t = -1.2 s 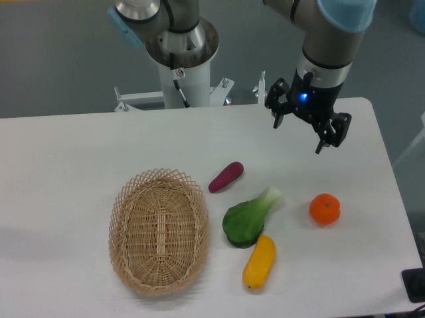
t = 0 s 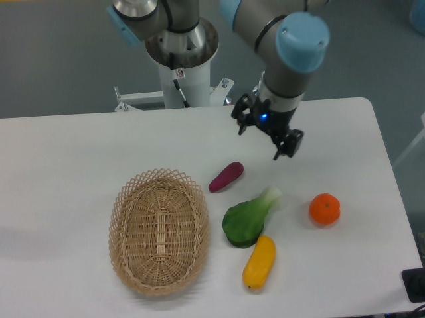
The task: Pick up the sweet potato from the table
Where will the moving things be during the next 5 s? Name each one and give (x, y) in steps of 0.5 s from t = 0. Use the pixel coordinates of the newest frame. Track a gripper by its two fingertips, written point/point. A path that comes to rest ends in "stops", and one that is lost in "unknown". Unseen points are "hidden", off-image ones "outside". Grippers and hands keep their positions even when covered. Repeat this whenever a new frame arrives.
purple sweet potato: (226, 177) (226, 177) (226, 177) (226, 177) (226, 177) (226, 177) (226, 177) (226, 177) (228, 179) (237, 178) (249, 171)
gripper: (276, 154)/(243, 131) (253, 167)/(226, 146) (249, 175)/(224, 154) (243, 178)/(219, 158) (240, 179)/(216, 159) (238, 180)/(216, 161) (236, 181)/(218, 165) (234, 179)/(221, 168) (235, 180)/(224, 171) (246, 180)/(235, 171) (259, 173)/(246, 163)

